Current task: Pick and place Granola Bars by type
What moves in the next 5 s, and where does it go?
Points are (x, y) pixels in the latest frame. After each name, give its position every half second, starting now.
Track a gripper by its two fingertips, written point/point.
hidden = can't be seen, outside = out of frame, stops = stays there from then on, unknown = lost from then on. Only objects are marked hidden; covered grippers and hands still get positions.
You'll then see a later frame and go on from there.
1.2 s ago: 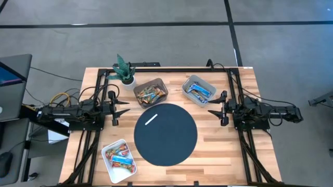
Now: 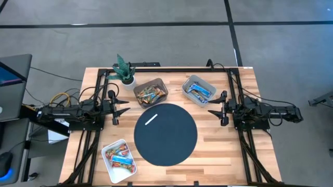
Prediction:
robot's left gripper: (129, 103)/(130, 108) (129, 103)/(130, 108) (129, 103)/(130, 108) (130, 111)/(129, 116) stops

